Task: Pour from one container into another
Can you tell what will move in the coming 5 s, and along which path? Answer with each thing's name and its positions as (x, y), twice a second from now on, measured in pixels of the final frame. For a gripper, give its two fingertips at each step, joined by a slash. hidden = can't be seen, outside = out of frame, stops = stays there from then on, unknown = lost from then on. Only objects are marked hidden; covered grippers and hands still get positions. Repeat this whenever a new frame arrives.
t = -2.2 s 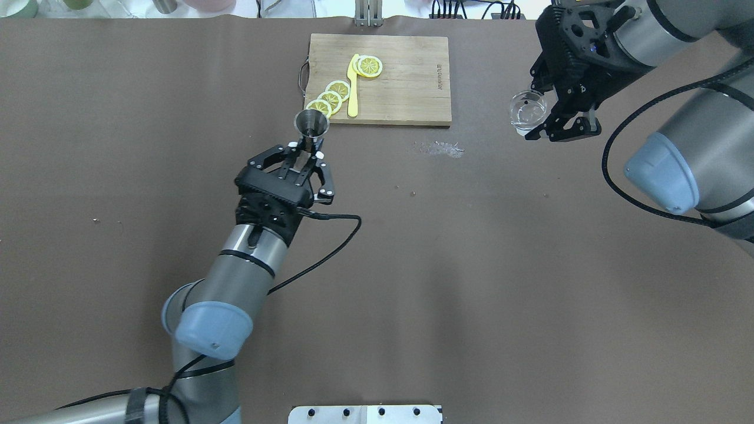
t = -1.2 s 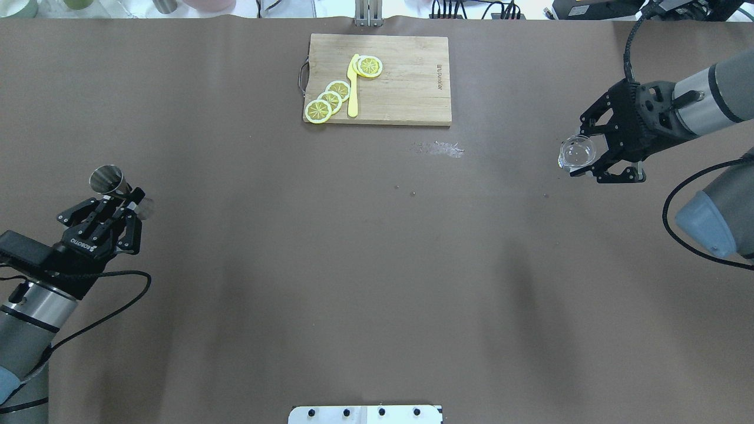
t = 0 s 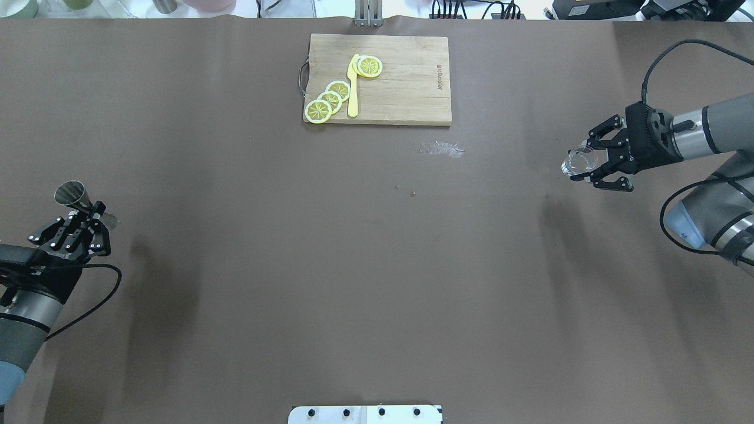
steel double-cone jigger: (85, 205) (83, 206) (83, 211) (85, 224) (85, 230) (88, 235) (90, 238) stops
small clear glass cup: (580, 163) (584, 173) (586, 181) (585, 186) (582, 188) stops
robot's left gripper: (91, 203)/(102, 204) (87, 204)/(98, 204) (87, 208)/(98, 209) (88, 220)/(99, 220) (88, 223)/(99, 223) (90, 229)/(101, 228) (92, 232)/(103, 232) (94, 234)/(104, 234) (93, 236)/(107, 236) (80, 242)/(117, 242) (64, 262)/(113, 266)
robot's right gripper: (570, 178)/(569, 156) (573, 184)/(572, 163) (577, 196)/(576, 176) (576, 198)/(575, 177) (571, 200)/(571, 180) (567, 204)/(567, 184) (566, 212)/(566, 175) (567, 215)/(567, 177) (574, 212)/(574, 175) (592, 197)/(593, 159) (604, 167)/(609, 130)

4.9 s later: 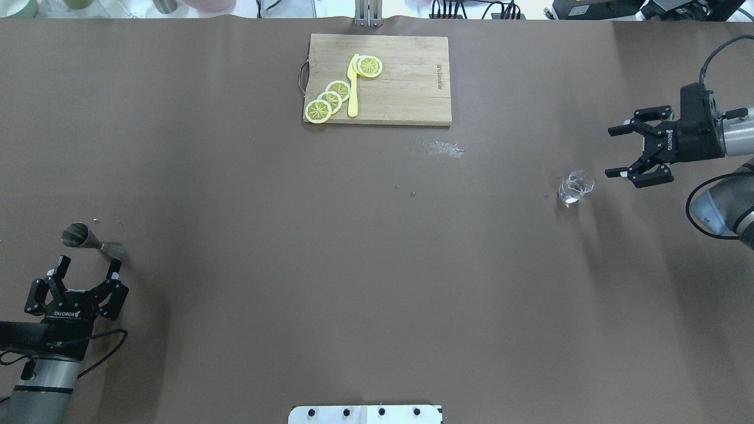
robot's left gripper: (66, 259)/(115, 263) (37, 284)/(85, 293) outside/(26, 283) outside/(0, 261) outside outside outside/(7, 264) outside/(27, 240) outside/(1, 249) outside outside
robot's right gripper: (604, 171)/(607, 133) (629, 112)/(643, 79) (668, 64)/(694, 42) (712, 58)/(753, 49) (742, 86)/outside (752, 116)/outside outside outside outside outside outside

